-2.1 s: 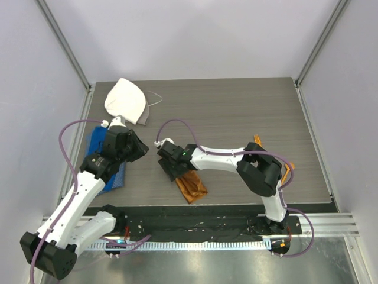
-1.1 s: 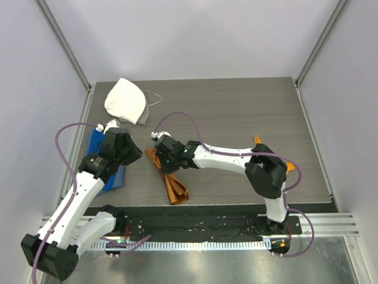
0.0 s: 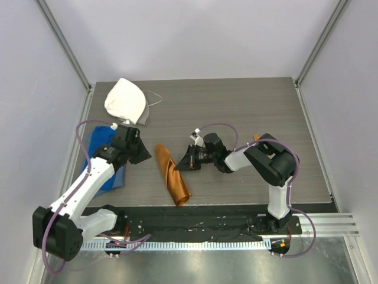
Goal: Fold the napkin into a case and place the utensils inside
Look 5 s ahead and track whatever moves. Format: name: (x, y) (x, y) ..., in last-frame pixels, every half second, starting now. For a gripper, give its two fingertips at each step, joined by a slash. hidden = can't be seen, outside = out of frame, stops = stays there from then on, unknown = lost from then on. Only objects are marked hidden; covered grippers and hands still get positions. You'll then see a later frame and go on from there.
orange napkin: (172, 175) (180, 173) (180, 173) (180, 170) (179, 169) (183, 159) (188, 145) stops
orange fork: (264, 151) (264, 151) (264, 151) (264, 151) (264, 151) (264, 151) (264, 151) (264, 151) (246, 149) (226, 146) (209, 141)
robot's left gripper: (148, 156)/(150, 155) (165, 152)/(167, 151) (172, 150)/(173, 149) (168, 144)/(172, 142) (153, 146)/(162, 142) (151, 152)/(161, 148) (165, 156)/(174, 152) (175, 158)/(184, 155) (185, 163)/(196, 162) (198, 159)/(209, 158) (202, 157)/(203, 157)
robot's right gripper: (176, 169)/(176, 169) (188, 160)/(193, 161) (185, 184)/(186, 183) (193, 184)/(194, 183) (170, 197)/(173, 196) (191, 182)/(194, 182) (209, 145)/(220, 145) (250, 142)/(266, 145) (253, 149)/(254, 149) (219, 139)/(220, 139) (208, 137)/(210, 139)

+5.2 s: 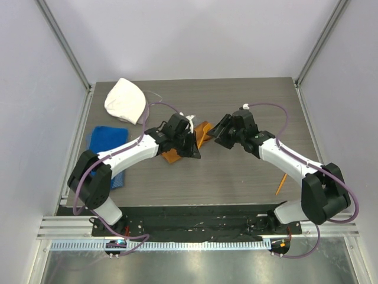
orange fork: (202, 139) (201, 140) (201, 140) (200, 140) (201, 135) (202, 131) (200, 130) (195, 133) (191, 136) (188, 139) (186, 140)
robot's left gripper: (199, 157)/(200, 157) (197, 158)/(198, 158) (197, 159)/(198, 159) (181, 152)/(190, 150) (173, 147)/(174, 146) (168, 149)/(169, 149) (167, 153)/(167, 152) stops
robot's right gripper: (208, 133)/(216, 140) (202, 133)/(211, 139) (201, 134)/(205, 137) (205, 130)/(205, 130) (211, 121)/(212, 121) (214, 123)/(214, 123) (210, 121)/(210, 122) (203, 125)/(204, 125) (199, 134)/(199, 134) (192, 137)/(193, 137) (190, 134)/(195, 138)

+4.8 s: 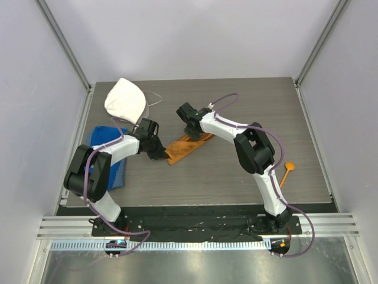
orange spoon: (285, 177) (285, 177) (285, 177) (285, 177) (274, 171) (246, 156) (218, 142) (211, 141) (205, 142) (201, 145) (198, 143)
robot's left gripper: (167, 157)/(168, 157) (168, 153)/(169, 153) (189, 154)/(195, 152) (202, 166)/(208, 165) (202, 165)/(209, 164) (204, 162)/(212, 161) (203, 156)/(211, 152) (210, 158)/(216, 154) (207, 154)/(207, 154) (202, 157)/(202, 157) (198, 158)/(204, 157)
robot's right gripper: (190, 136)/(193, 138) (192, 128)/(198, 133) (273, 127)/(288, 143) (281, 162)/(294, 179) (274, 162)/(278, 167) (251, 152)/(251, 152) (218, 135)/(218, 135) (214, 135)/(214, 135) (216, 130)/(220, 131) (205, 139)/(211, 140) (196, 137)/(197, 137)

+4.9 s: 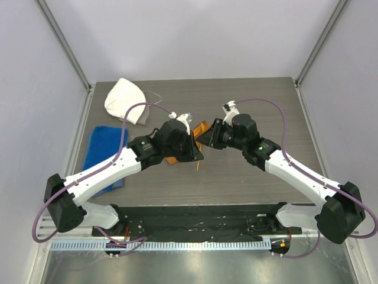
orange spoon: (200, 145) (193, 139) (188, 132) (182, 133) (182, 134) (186, 133) (181, 130) (172, 131) (172, 132) stops
robot's left gripper: (202, 158)/(203, 158) (191, 156)/(198, 152) (201, 153)/(201, 153) (188, 151)/(189, 151) (184, 153)/(185, 153) (176, 156)/(185, 152) (186, 152)/(186, 152) (178, 155)/(178, 155) (178, 155)/(178, 155) stops
robot's right gripper: (198, 139)/(200, 139) (187, 133)/(187, 133) (186, 129)/(187, 129) (183, 120)/(191, 121) (177, 130)/(179, 130) (183, 130)/(183, 130) (181, 129)/(185, 130) (171, 120)/(179, 121) (169, 130)/(175, 130) stops

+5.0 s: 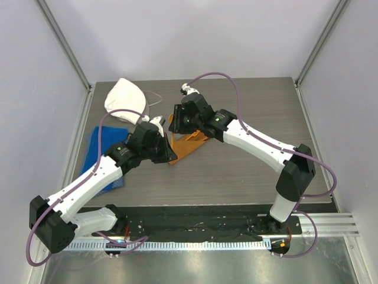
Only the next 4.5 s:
orange spoon: (172, 134) (181, 127) (191, 123) (201, 126) (204, 126) (203, 126) (199, 130) (195, 134) (193, 137) (193, 138)
robot's left gripper: (176, 157)/(176, 157) (176, 157)/(176, 157) (163, 148)/(164, 147) (167, 153)/(167, 153) (168, 159)/(168, 159) (168, 161)/(168, 161) (169, 161)/(169, 161) (170, 161)/(170, 161) (170, 161)/(170, 161) (169, 158)/(169, 158)
robot's right gripper: (170, 129)/(175, 129) (171, 129)/(172, 129) (194, 117)/(195, 117) (208, 121)/(209, 121) (212, 118)/(213, 118) (211, 120)/(211, 120) (205, 128)/(205, 129) (203, 135)/(203, 136) (200, 139)/(200, 140) (197, 135)/(203, 140)

